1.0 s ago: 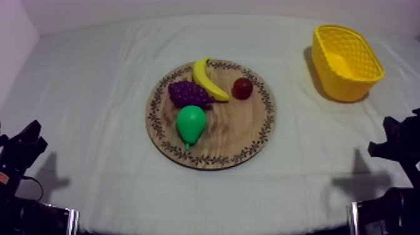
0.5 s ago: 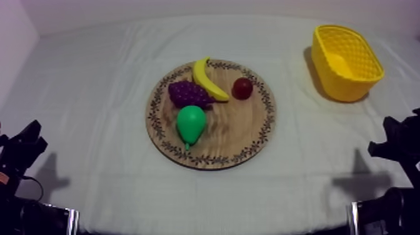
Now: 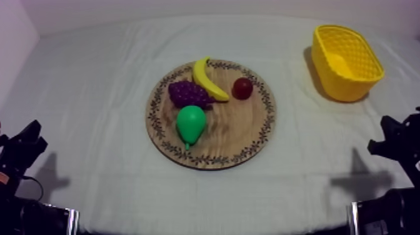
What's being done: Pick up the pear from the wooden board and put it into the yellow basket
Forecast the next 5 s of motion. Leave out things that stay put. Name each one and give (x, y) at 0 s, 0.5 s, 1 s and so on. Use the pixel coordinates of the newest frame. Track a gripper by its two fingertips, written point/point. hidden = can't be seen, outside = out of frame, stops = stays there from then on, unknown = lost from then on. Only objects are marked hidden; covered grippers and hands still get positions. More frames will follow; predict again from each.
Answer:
green pear: (191, 125) (191, 125) (191, 125) (191, 125) (191, 125) (191, 125) (191, 125) (194, 119) (200, 106) (207, 93) (254, 38)
right gripper: (381, 120)/(386, 116) (390, 79)/(394, 74) (334, 62)/(338, 60) (278, 45)/(282, 47) (232, 56)/(243, 56) (202, 83)/(225, 79) (184, 102)/(221, 101) (179, 111)/(219, 109) (185, 101)/(222, 99) (192, 91)/(224, 90) (240, 38)/(267, 40)

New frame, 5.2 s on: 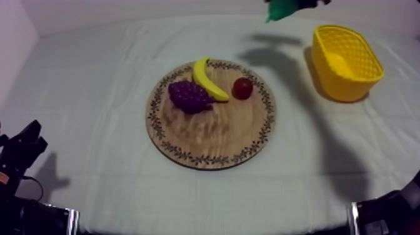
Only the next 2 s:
green pear: (283, 5) (330, 22) (344, 58) (342, 67) (341, 76)
right gripper: (270, 5)/(295, 9) (321, 11)/(345, 20) (337, 30)/(364, 42) (355, 59)/(371, 63) (373, 88)/(379, 84)

